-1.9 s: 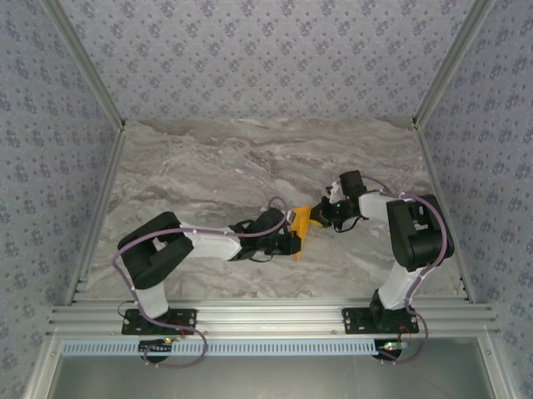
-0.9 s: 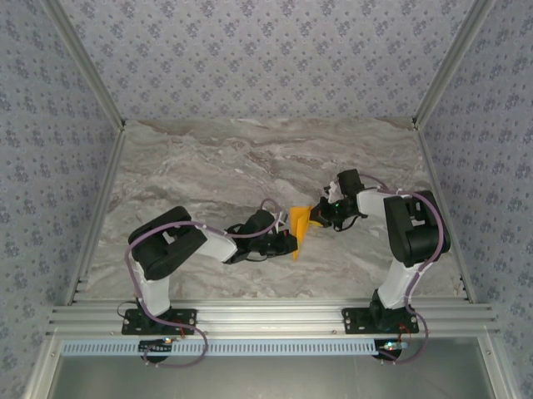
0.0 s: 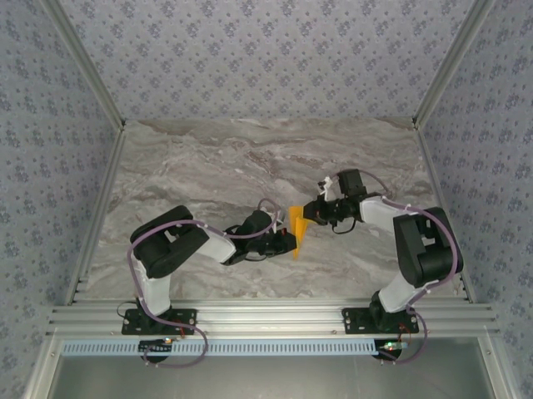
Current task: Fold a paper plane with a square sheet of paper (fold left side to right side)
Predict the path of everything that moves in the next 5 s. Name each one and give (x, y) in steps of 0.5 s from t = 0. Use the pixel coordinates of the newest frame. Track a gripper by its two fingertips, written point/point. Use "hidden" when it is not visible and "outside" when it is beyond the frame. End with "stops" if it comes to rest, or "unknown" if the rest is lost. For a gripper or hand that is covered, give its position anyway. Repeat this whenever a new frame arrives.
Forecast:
robot's left gripper: (298, 244)/(298, 244) (298, 244)/(298, 244) (296, 244)/(296, 244) (296, 244)/(296, 244) (294, 243)/(297, 242) (293, 239)/(298, 236) (292, 234)/(293, 233) (291, 233)/(291, 233) (291, 234)/(291, 233) (285, 229)/(289, 227) (296, 242)/(300, 240)

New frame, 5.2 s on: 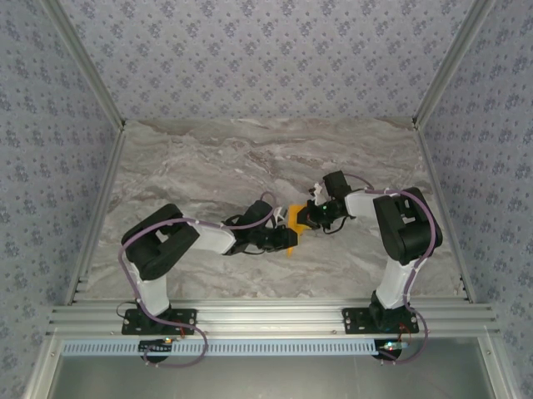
robot's right gripper: (296, 224)/(296, 224) (295, 224)/(296, 224) (298, 219)/(298, 219) (291, 229)/(291, 229) (291, 233)/(291, 233) (294, 230)/(294, 230) (297, 224)/(297, 224) (303, 215)/(303, 215) (310, 204)/(310, 204) (318, 195)/(318, 195) (297, 220)/(297, 220)

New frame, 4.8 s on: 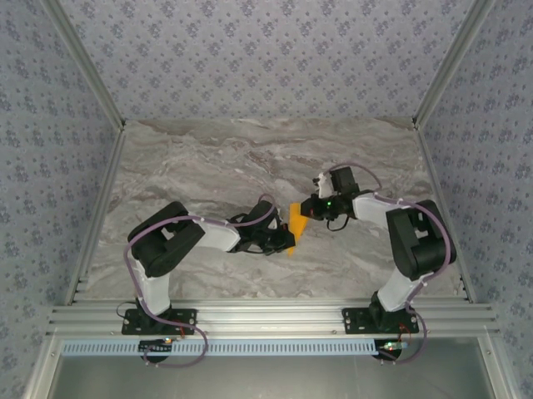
robot's left gripper: (294, 245)/(294, 245) (291, 246)/(292, 246) (296, 252)/(297, 252) (294, 254)/(295, 254) (289, 257)/(289, 257) (289, 243)/(291, 242) (291, 246)/(293, 245) (284, 256)/(285, 256) (265, 249)/(270, 248) (244, 237)/(252, 236) (238, 236)/(247, 235)
robot's right gripper: (299, 212)/(299, 212) (297, 220)/(297, 220) (296, 220)/(296, 220) (297, 220)/(297, 220) (297, 220)/(297, 220) (297, 220)/(297, 220) (297, 220)/(297, 220) (297, 220)/(297, 220) (301, 208)/(307, 209) (290, 221)/(307, 221) (298, 221)/(298, 221)

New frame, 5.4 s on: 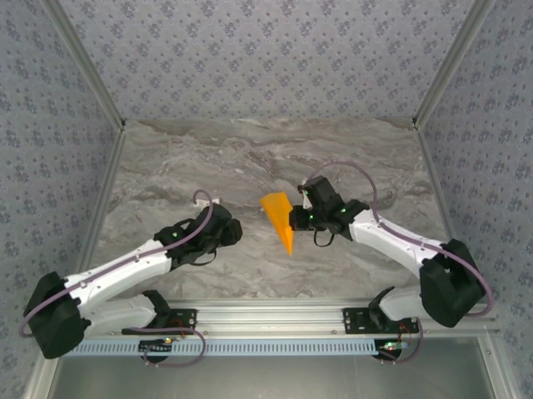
orange folded paper: (281, 217) (293, 230) (293, 230) (293, 230) (293, 219) (296, 186) stops
robot's left gripper: (223, 230)/(236, 227) (207, 231)/(231, 226) (204, 231)/(230, 226) (203, 232)/(228, 226) (200, 232)/(227, 227) (201, 234)/(229, 230) (199, 236)/(227, 232) (196, 234)/(224, 228) (153, 221)/(180, 206) (138, 210)/(168, 201) (154, 200)/(183, 199)
robot's right gripper: (291, 220)/(291, 220) (303, 226)/(317, 226) (296, 242)/(308, 240) (296, 244)/(303, 243) (294, 227)/(294, 227) (296, 193)/(296, 193) (294, 196)/(299, 196) (292, 197)/(304, 196) (321, 185)/(352, 184) (372, 206)/(401, 215) (357, 196)/(385, 200)

